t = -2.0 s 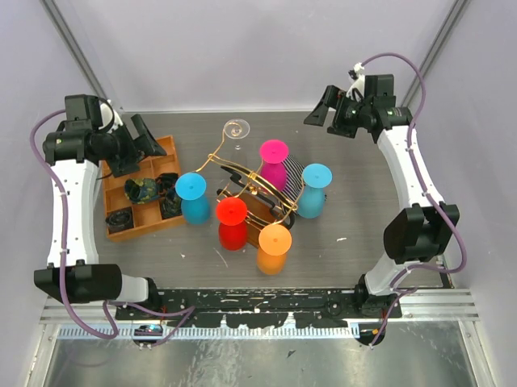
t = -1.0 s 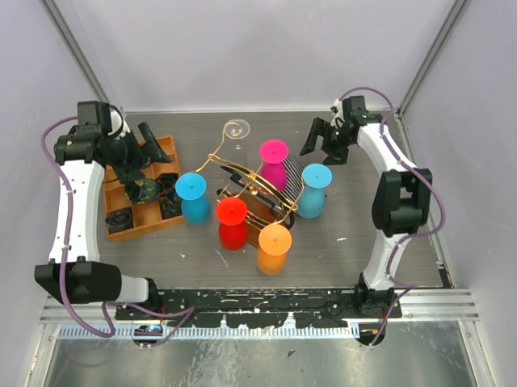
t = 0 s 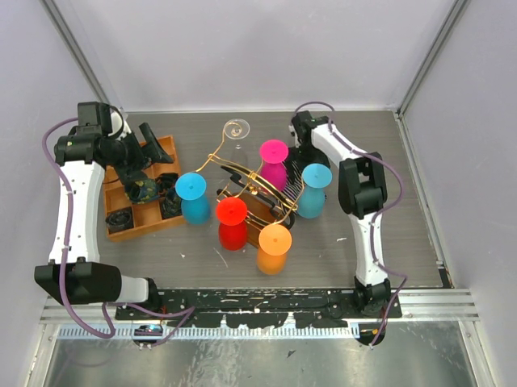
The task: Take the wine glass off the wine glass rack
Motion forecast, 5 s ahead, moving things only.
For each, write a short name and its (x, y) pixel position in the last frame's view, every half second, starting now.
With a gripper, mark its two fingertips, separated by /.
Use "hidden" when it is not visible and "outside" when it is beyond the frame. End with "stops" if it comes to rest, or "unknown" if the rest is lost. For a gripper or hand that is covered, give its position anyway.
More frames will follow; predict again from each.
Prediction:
black and white striped cloth: (296, 179) (344, 175) (350, 175) (361, 167) (376, 155) (382, 150) stops
wooden compartment tray with dark items: (142, 189) (142, 189) (142, 189) (142, 189) (142, 189) (142, 189) (142, 189) (142, 188) (139, 184) (131, 177) (131, 177)
robot's left gripper: (147, 176)/(171, 161) (148, 176)/(171, 161) (148, 178)/(171, 162) (147, 179)/(171, 164) (147, 181)/(171, 166) (143, 195)/(168, 182) (145, 237)/(169, 221) (147, 239)/(168, 220) (137, 233)/(154, 212) (108, 224)/(123, 202) (122, 211)/(140, 189)
robot's right gripper: (295, 183)/(319, 178) (347, 173)/(373, 176) (327, 171)/(353, 173) (343, 184)/(367, 193) (364, 158)/(387, 168) (349, 139)/(374, 148) (339, 123)/(365, 132) (330, 123)/(357, 131) stops

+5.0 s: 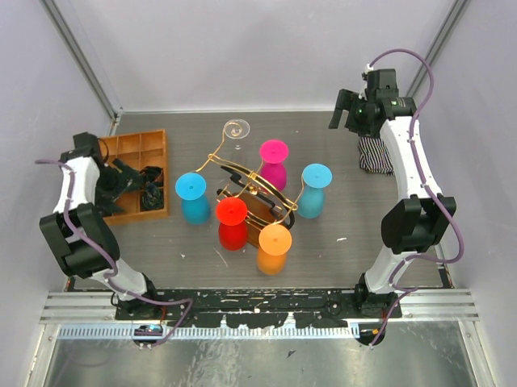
pink wine glass: (274, 165) (274, 165) (274, 165) (274, 165) (274, 165) (274, 165) (274, 165) (275, 164) (277, 161) (281, 156) (277, 150)
robot's left gripper: (125, 210)/(142, 188) (143, 217)/(162, 198) (126, 223)/(142, 203) (118, 199)/(136, 178) (135, 158)/(158, 140) (143, 155)/(168, 140) (144, 160)/(169, 145) (145, 161)/(170, 145) stops
robot's right gripper: (331, 127)/(358, 134) (332, 128)/(359, 135) (332, 130)/(359, 137) (330, 130)/(358, 137) (307, 115)/(334, 118) (287, 133)/(308, 136) (284, 143)/(297, 145) (280, 149)/(289, 151) (279, 148)/(281, 148) (280, 145)/(281, 145) (280, 134)/(280, 134)

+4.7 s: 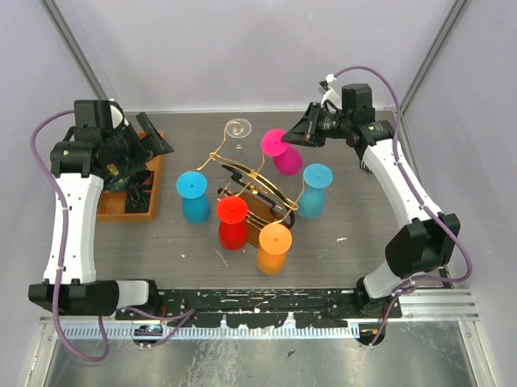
pink wine glass: (282, 152) (273, 148) (282, 164) (310, 153) (347, 127) (362, 122) (376, 118) (375, 114) (362, 112) (352, 112) (347, 113)
robot's left gripper: (147, 165)/(171, 149) (146, 164)/(170, 148) (147, 165)/(171, 148) (147, 166)/(171, 150) (148, 168)/(172, 152) (151, 168)/(174, 152) (157, 170)/(179, 154) (157, 162)/(180, 146) stops
robot's right gripper: (284, 139)/(284, 139) (278, 134)/(278, 135) (280, 152)/(281, 152) (316, 143)/(317, 144) (333, 108)/(336, 108) (343, 119)/(344, 119) (353, 116)/(353, 116) (346, 127)/(347, 127) (332, 135)/(340, 130) (316, 137)/(329, 131) (309, 139)/(322, 133)

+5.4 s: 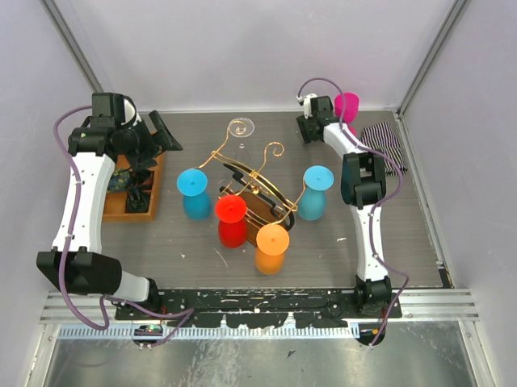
light blue wine glass: (315, 193) (315, 193) (315, 193) (315, 193) (315, 193) (316, 193) (319, 190) (322, 183) (321, 179) (316, 182) (323, 191)
robot's left gripper: (157, 162)/(180, 147) (157, 162)/(180, 147) (156, 166)/(179, 151) (154, 171)/(178, 155) (155, 176)/(178, 160) (157, 177)/(179, 161) stops
robot's right gripper: (306, 140)/(319, 134) (299, 134)/(312, 130) (302, 75)/(316, 74) (333, 122)/(343, 126) (330, 158)/(338, 161) (325, 171)/(332, 174) (325, 172)/(326, 172) (323, 168)/(324, 168) (324, 163)/(324, 163) (319, 166)/(319, 166) (324, 177)/(325, 177)

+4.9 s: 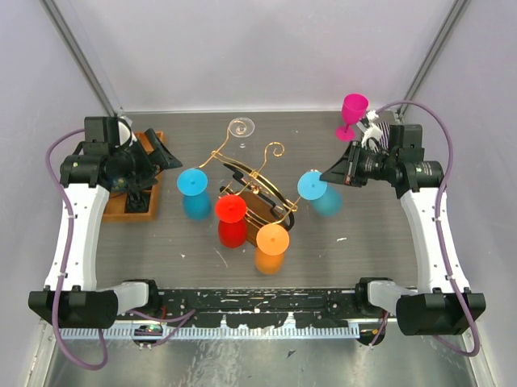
light blue wine glass: (319, 193) (349, 172) (358, 156) (351, 95) (352, 88) (351, 87) (351, 90) (339, 97) (335, 101) (325, 106) (317, 109)
robot's right gripper: (322, 177)/(323, 177) (343, 156)/(344, 156) (347, 139)/(348, 139) (320, 96)/(321, 96) (317, 94)/(317, 94) (320, 100)/(320, 99) (321, 102)/(321, 101) (313, 112)/(313, 112) (312, 118)/(312, 117) (305, 122)/(305, 122) (299, 131)/(301, 129)

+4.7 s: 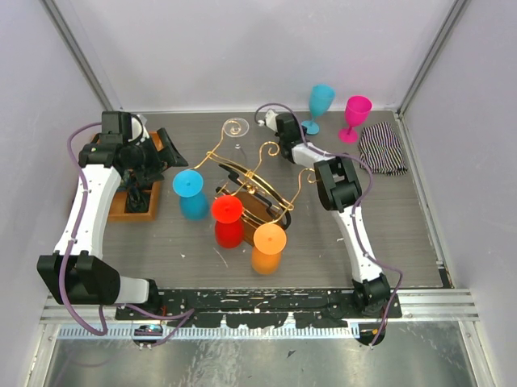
robot's left gripper: (164, 177)/(186, 163) (164, 177)/(186, 163) (164, 177)/(186, 164) (163, 177)/(185, 163) (158, 181)/(182, 166) (155, 181)/(179, 166) (154, 178)/(178, 163) (153, 179)/(177, 164) (152, 169)/(176, 154) stops
robot's right gripper: (301, 129)/(302, 127) (298, 132)/(301, 127) (290, 136)/(298, 128) (277, 149)/(288, 138) (266, 131)/(277, 126) (255, 106)/(264, 105) (242, 123)/(247, 124) (241, 123)/(246, 124) (251, 115)/(258, 116) (242, 121)/(248, 122) (243, 127)/(249, 128)

